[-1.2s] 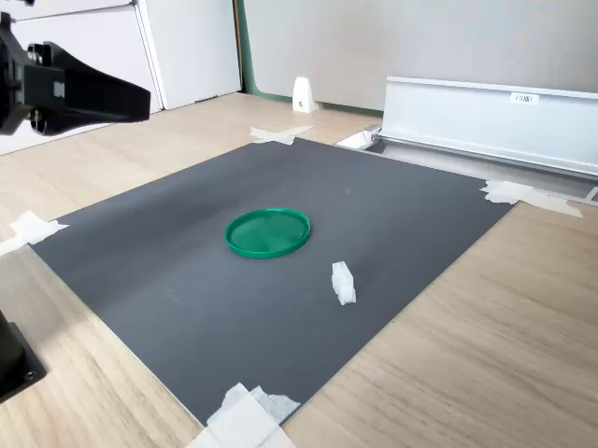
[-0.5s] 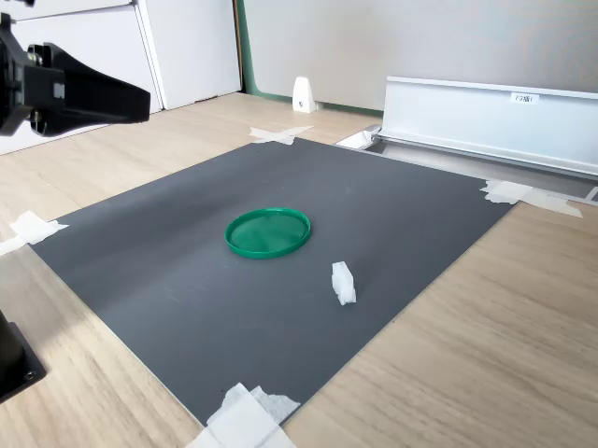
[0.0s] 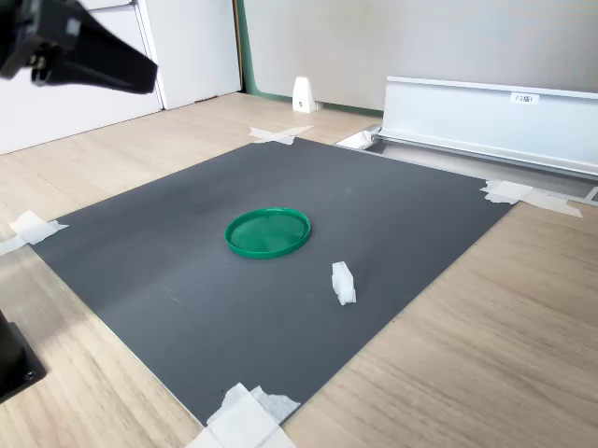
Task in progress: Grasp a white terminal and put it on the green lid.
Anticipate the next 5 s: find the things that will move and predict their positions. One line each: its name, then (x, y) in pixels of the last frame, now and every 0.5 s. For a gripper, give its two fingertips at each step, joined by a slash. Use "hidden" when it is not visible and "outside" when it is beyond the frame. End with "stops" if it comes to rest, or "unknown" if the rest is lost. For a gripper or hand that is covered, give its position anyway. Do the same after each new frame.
white terminal block: (344, 283) (344, 283) (344, 283) (344, 283) (344, 283) (344, 283) (344, 283) (344, 283) (344, 283) (344, 265) (329, 217)
gripper: (150, 80)/(150, 80) (206, 76)/(206, 76) (225, 107)/(225, 107) (251, 148)/(276, 142) (268, 182)/(369, 155) (299, 208)/(387, 176) (297, 258)/(379, 233) (300, 280)/(378, 254) (301, 296)/(372, 275) (339, 287)/(359, 281) (319, 200)/(331, 196)

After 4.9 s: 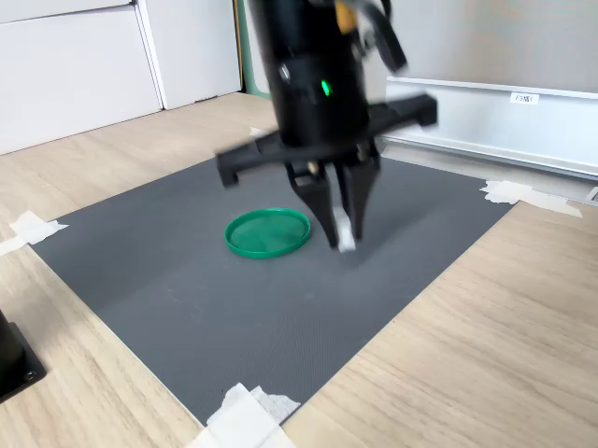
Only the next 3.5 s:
white terminal block: (343, 230) (273, 166) (252, 179) (267, 214) (269, 225) stops
gripper: (336, 235)/(348, 231) (242, 149)/(253, 147) (243, 207)/(253, 204) (262, 219)/(271, 216) (237, 233)/(286, 220) (225, 119)/(287, 93) outside outside

